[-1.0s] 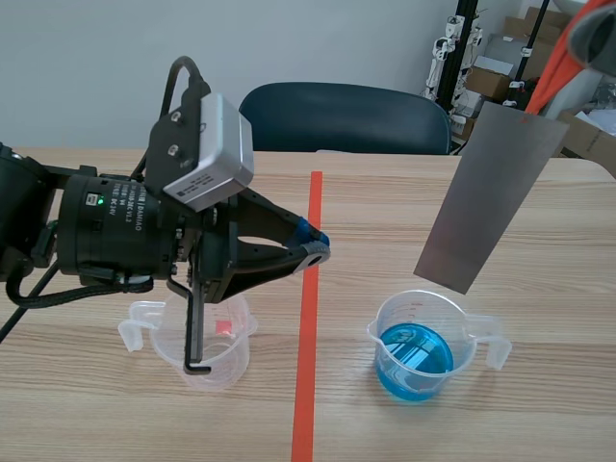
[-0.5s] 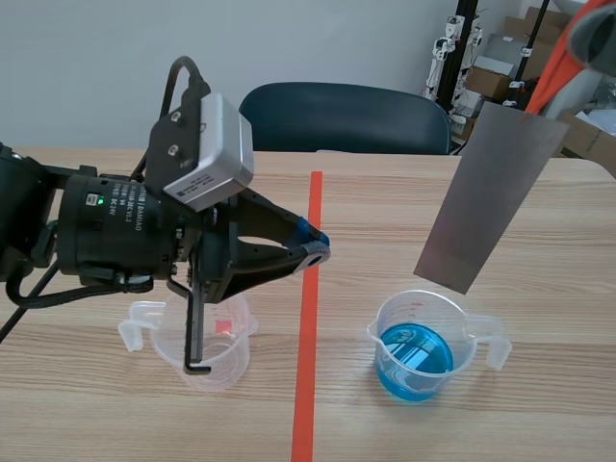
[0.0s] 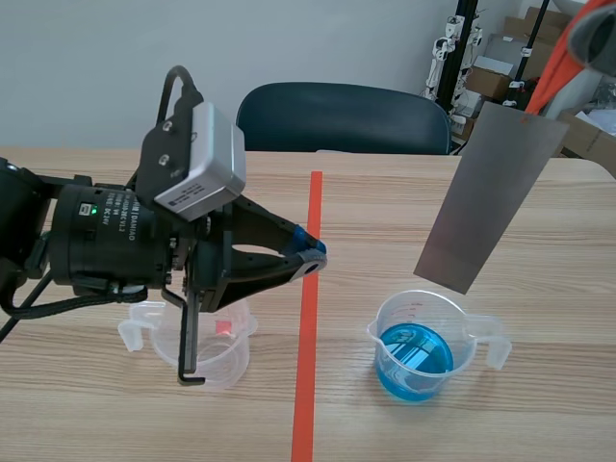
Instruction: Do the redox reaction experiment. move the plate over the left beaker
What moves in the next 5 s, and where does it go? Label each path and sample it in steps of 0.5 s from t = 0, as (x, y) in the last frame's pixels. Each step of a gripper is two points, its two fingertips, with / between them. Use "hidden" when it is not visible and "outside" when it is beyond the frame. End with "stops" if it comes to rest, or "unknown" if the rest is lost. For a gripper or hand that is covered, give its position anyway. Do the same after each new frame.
metal plate with orange ribbon: (487, 192) (487, 192) (487, 196) (457, 192) (420, 186) (353, 191) (281, 197) (203, 207) (174, 214) (156, 220) (138, 227)
left gripper: (324, 248)/(325, 261) (224, 284)/(225, 296) (144, 334)/(146, 347) outside outside outside (74, 458)/(77, 460) (52, 447)/(55, 460) (49, 445)/(53, 460) (50, 439)/(56, 460) (51, 433)/(59, 460)
right gripper: (571, 42)/(577, 35) (571, 42)/(577, 35) (567, 50)/(573, 43) (519, 51)/(526, 43) (461, 49)/(468, 42) (369, 56)/(376, 49) (273, 60)/(280, 54) (170, 60)/(178, 54) (120, 78)/(130, 72) (99, 87)/(109, 81) (79, 96)/(88, 90)

